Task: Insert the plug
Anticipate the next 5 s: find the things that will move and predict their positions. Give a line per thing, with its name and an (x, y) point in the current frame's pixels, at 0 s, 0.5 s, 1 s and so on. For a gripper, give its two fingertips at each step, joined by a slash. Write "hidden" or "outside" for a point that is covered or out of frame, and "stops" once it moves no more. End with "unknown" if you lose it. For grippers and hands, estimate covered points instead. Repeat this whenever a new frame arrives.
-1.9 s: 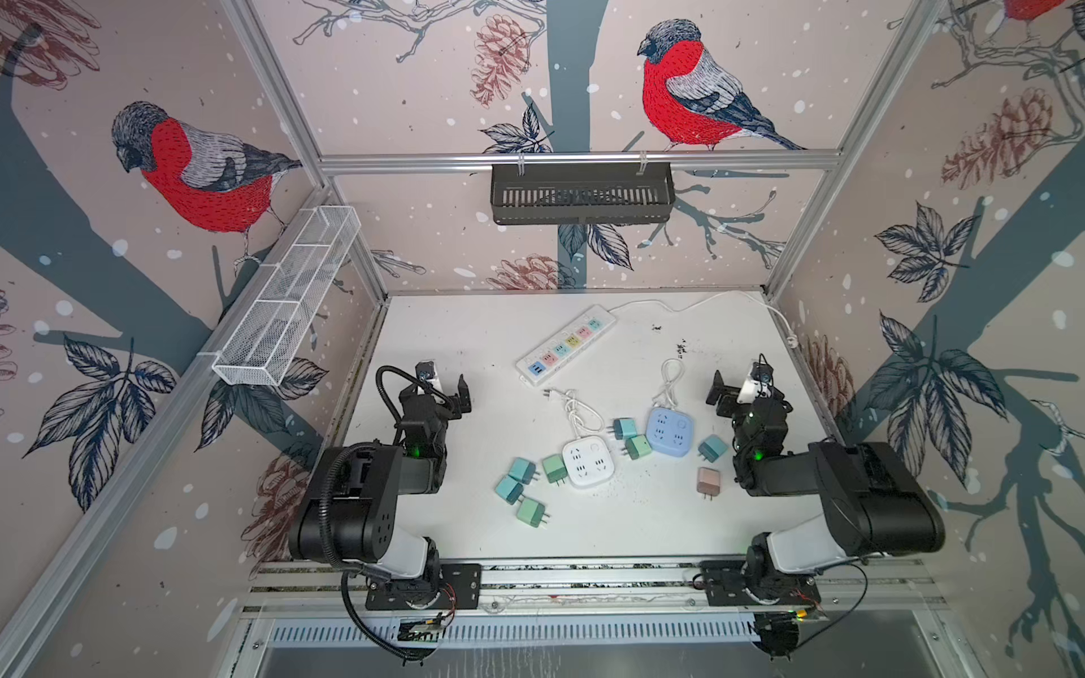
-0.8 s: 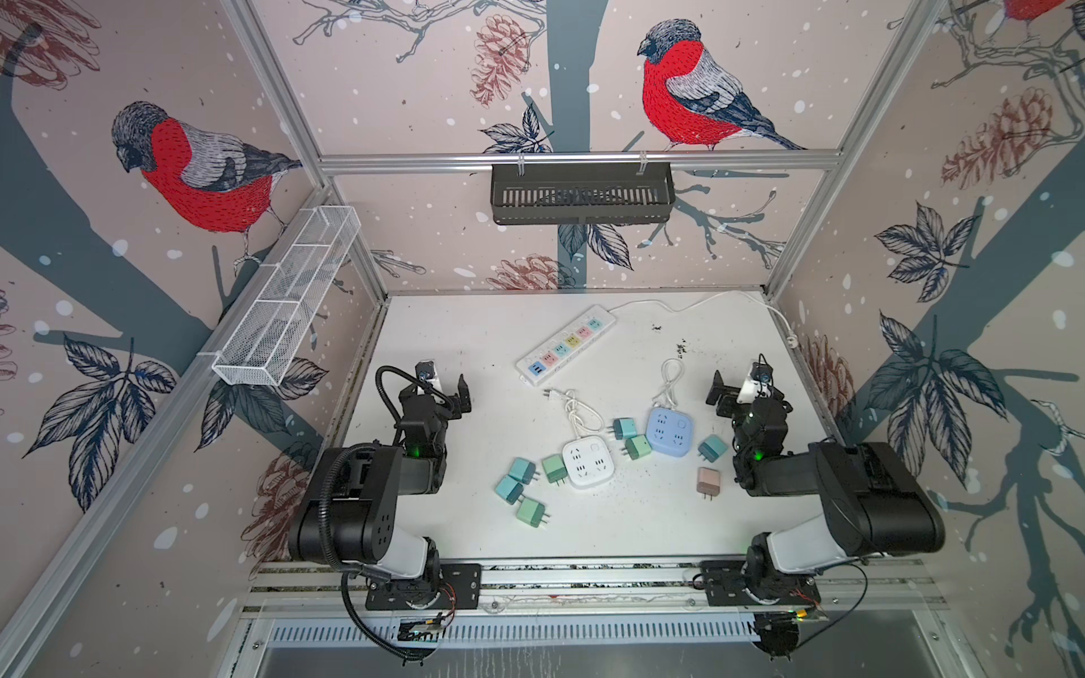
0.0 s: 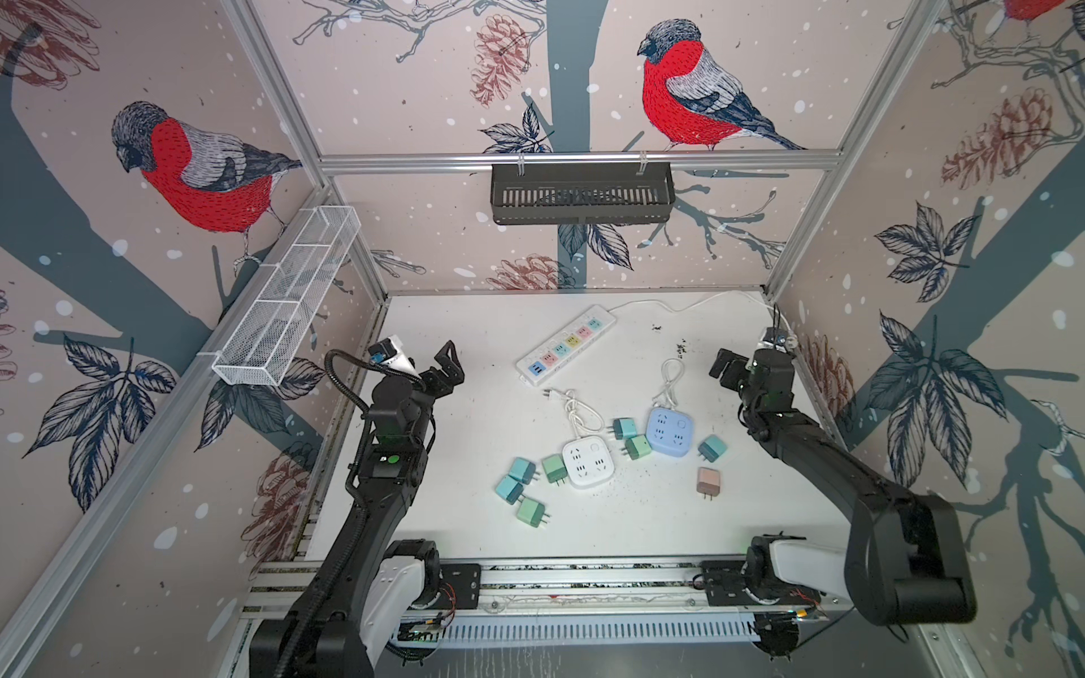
long white power strip with coloured sockets: (565, 344) (565, 344) (565, 344) (565, 344) (565, 344) (565, 344) (570, 343) (579, 346) (597, 353) stops
robot's left gripper: (412, 359)/(451, 343) (418, 383)/(450, 360) (439, 372)/(471, 355) (453, 367)/(485, 354) (457, 368)/(489, 356) (456, 365)/(489, 353) (457, 365)/(489, 353) (457, 367)/(490, 355) (477, 371)/(507, 359) (494, 368)/(522, 358) (506, 374)/(531, 364)
robot's right gripper: (721, 351)/(763, 366) (702, 321)/(735, 336) (674, 312)/(695, 318) (645, 298)/(661, 301) (636, 296)/(655, 297) (653, 307)/(671, 305) (666, 307)/(669, 307) (688, 336)/(690, 336) (711, 358)/(735, 361) (641, 303)/(663, 305) (597, 325)/(618, 326)

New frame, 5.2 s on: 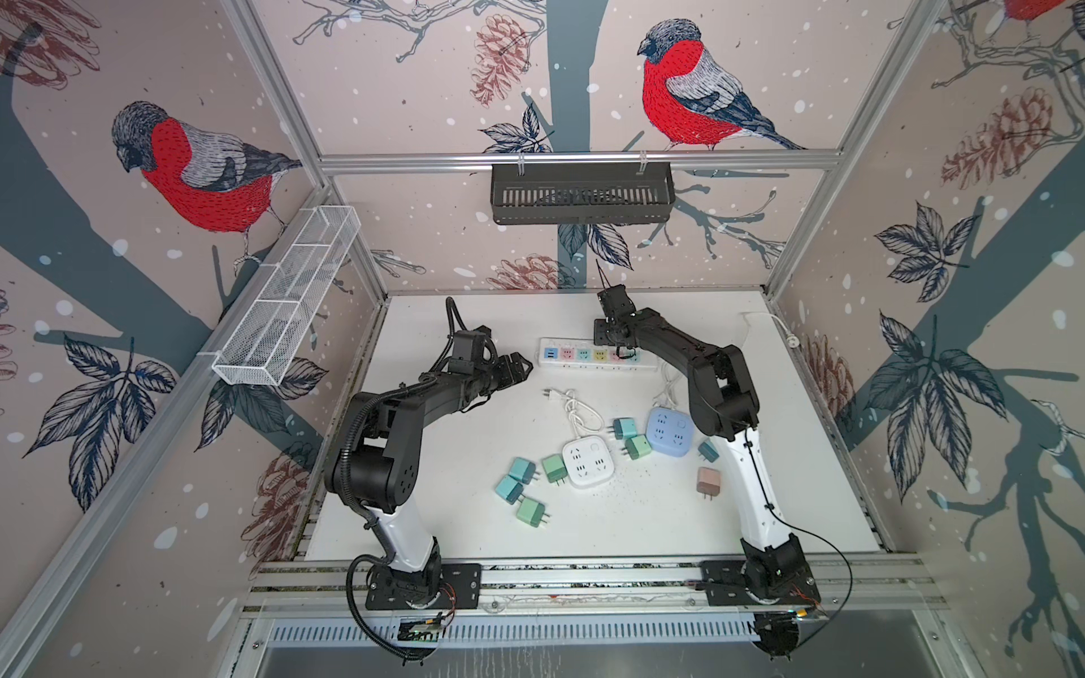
long white power strip with coloured sockets: (598, 354) (600, 397) stops
pink plug: (709, 481) (709, 481) (709, 481) (709, 481) (709, 481) hidden hidden hidden hidden (658, 359) hidden
white square power socket: (587, 461) (599, 490) (603, 501) stops
robot's left gripper: (507, 377)/(532, 366) (503, 378)/(528, 367) (488, 371)/(516, 362) (466, 367)/(500, 359) (466, 370)/(499, 363) (468, 368)/(501, 362) (468, 367)/(502, 361) (468, 366)/(502, 361) (469, 368)/(501, 361) (474, 363)/(505, 359) (489, 364)/(519, 368)
robot's right gripper: (596, 334)/(617, 335) (595, 368)/(617, 366) (595, 358)/(619, 358) (681, 391)/(713, 402) (694, 447)/(721, 458) (695, 473)/(718, 483) (693, 479)/(718, 488) (688, 476)/(707, 482) (677, 411)/(697, 415) (625, 364)/(646, 360) (626, 375)/(646, 368)

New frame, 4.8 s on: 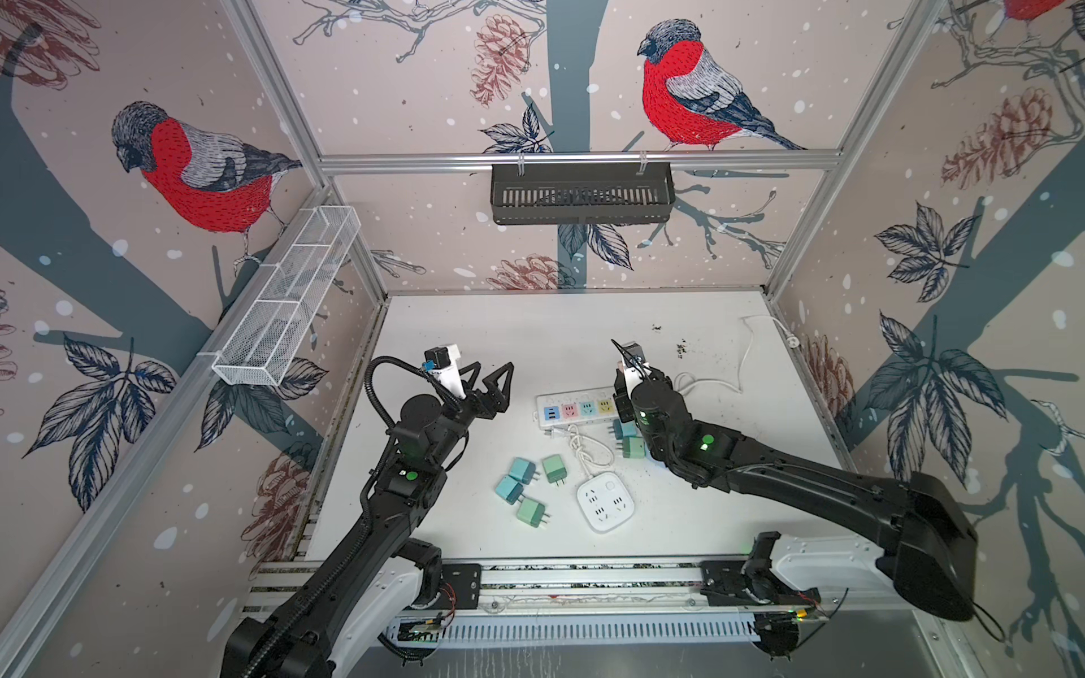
pink plug: hidden hidden hidden (649, 408) (647, 419) (643, 427) (642, 429) (644, 422) (645, 418) (632, 410) (585, 390)
robot's left gripper: (479, 364)/(511, 365) (508, 361)/(537, 370) (513, 360)/(541, 371) (555, 366)/(580, 382) (595, 382)/(613, 408) (613, 389)/(630, 417) (646, 411)/(660, 437) (642, 412)/(655, 437) (648, 415)/(659, 437) (649, 418)/(656, 429) (585, 387)/(595, 395)
robot's right gripper: (619, 371)/(639, 365) (636, 375)/(657, 368) (637, 381)/(655, 369) (634, 415)/(649, 401) (639, 420)/(656, 406) (632, 430)/(647, 414) (628, 432)/(643, 415) (632, 425)/(647, 410) (633, 426)/(648, 411) (630, 429)/(657, 403) (656, 390)/(703, 375)

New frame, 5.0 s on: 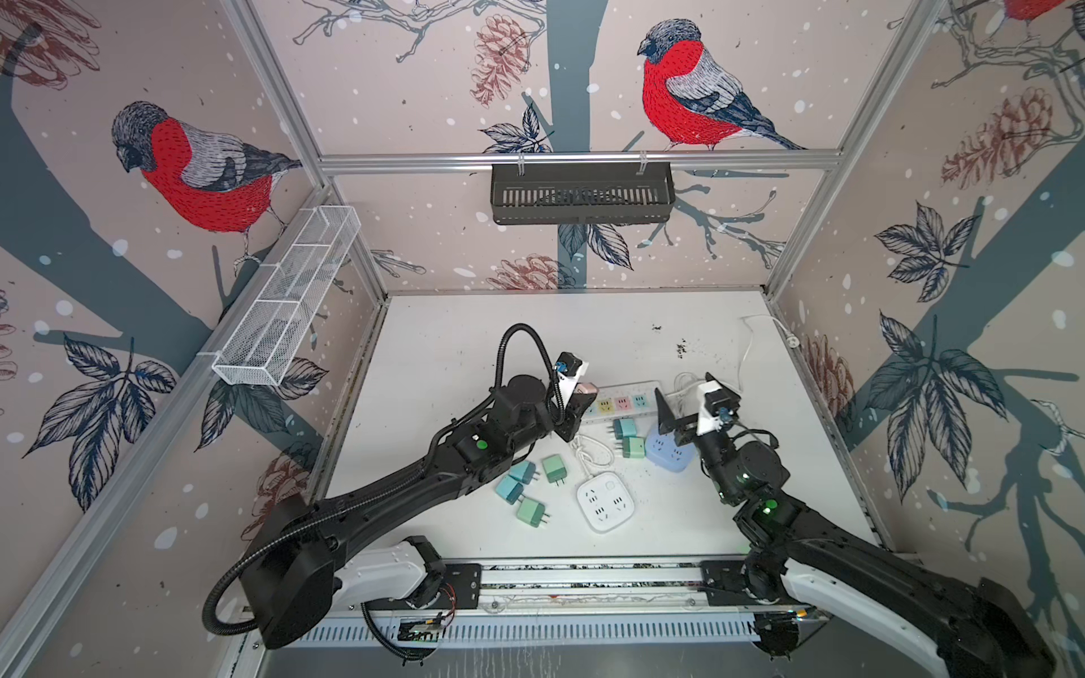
robot's left gripper: (585, 387)/(595, 395) (580, 382)/(590, 392) (589, 374)/(598, 386) (607, 371)/(614, 384) (603, 371)/(609, 384) (616, 368)/(621, 379) (616, 372)/(621, 383) (625, 377)/(628, 389) (638, 385)/(641, 396) (643, 391)/(646, 402) (644, 392)/(647, 402)
robot's right gripper: (656, 390)/(703, 375) (687, 383)/(714, 395) (688, 386)/(714, 397) (690, 388)/(717, 396) stops

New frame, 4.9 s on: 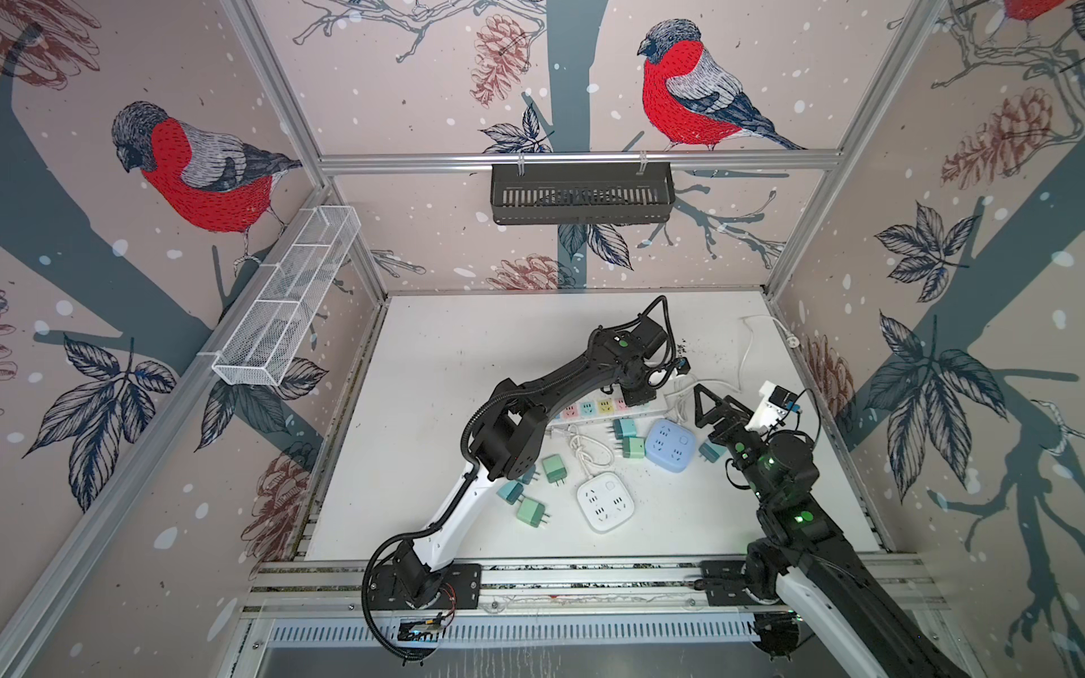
robot's left gripper: (644, 390)/(647, 401) (643, 393)/(646, 403) (639, 392)/(645, 411) (584, 369)/(599, 407) (568, 335)/(592, 372) (552, 335)/(585, 371) (579, 311)/(606, 350) (575, 319)/(601, 359) (552, 319)/(587, 347) (560, 316)/(593, 346) (558, 322)/(591, 355)
robot's right gripper: (697, 386)/(724, 397) (697, 386)/(725, 397) (702, 386)/(729, 402) (697, 394)/(726, 410) (695, 384)/(728, 401) (682, 421)/(709, 434) (704, 439)/(736, 459) (713, 444)/(740, 463) (709, 450)/(736, 467) (703, 440)/(731, 456) (696, 441)/(719, 453)

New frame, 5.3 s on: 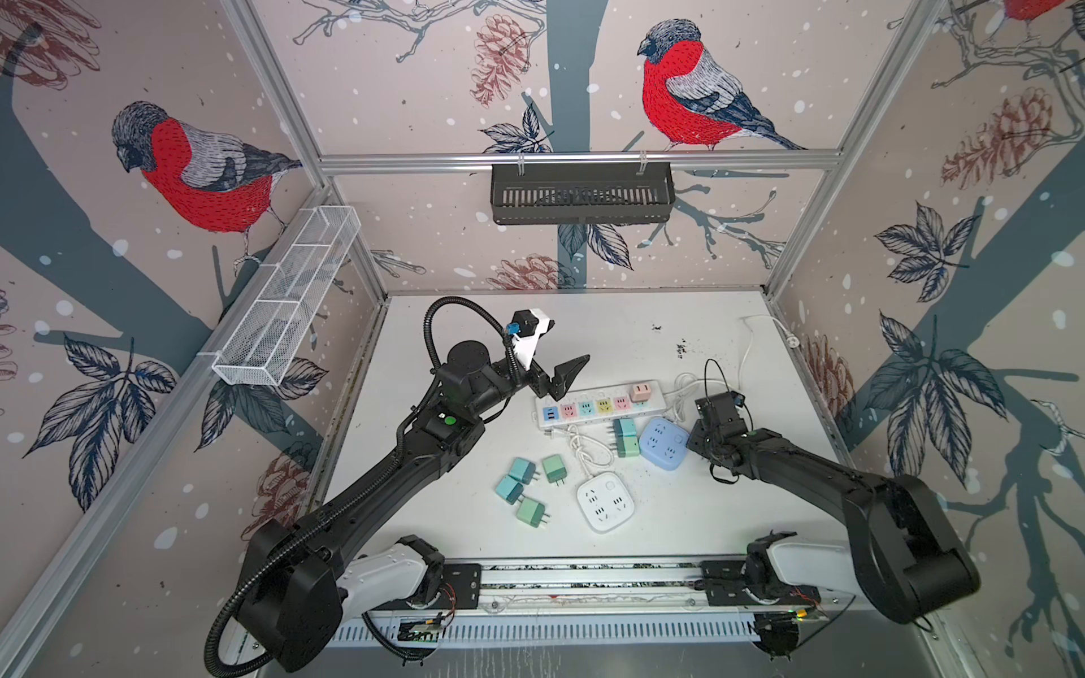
robot's left gripper: (555, 323)/(588, 357) (555, 323)/(585, 352) (572, 328)/(594, 358) (584, 338)/(600, 365) (612, 350)/(624, 377) (644, 374)/(653, 402) (653, 386)/(662, 413) (659, 394)/(667, 423) (669, 407)/(675, 432) (676, 411)/(679, 424) (651, 386)/(656, 398)
robot's right gripper: (694, 437)/(718, 448) (697, 425)/(714, 434) (674, 388)/(695, 389) (645, 401)/(665, 390) (652, 417)/(671, 405) (654, 423)/(674, 410) (652, 424)/(671, 411) (652, 424)/(671, 411) (652, 424)/(671, 411) (654, 422)/(680, 405) (652, 433)/(697, 405)

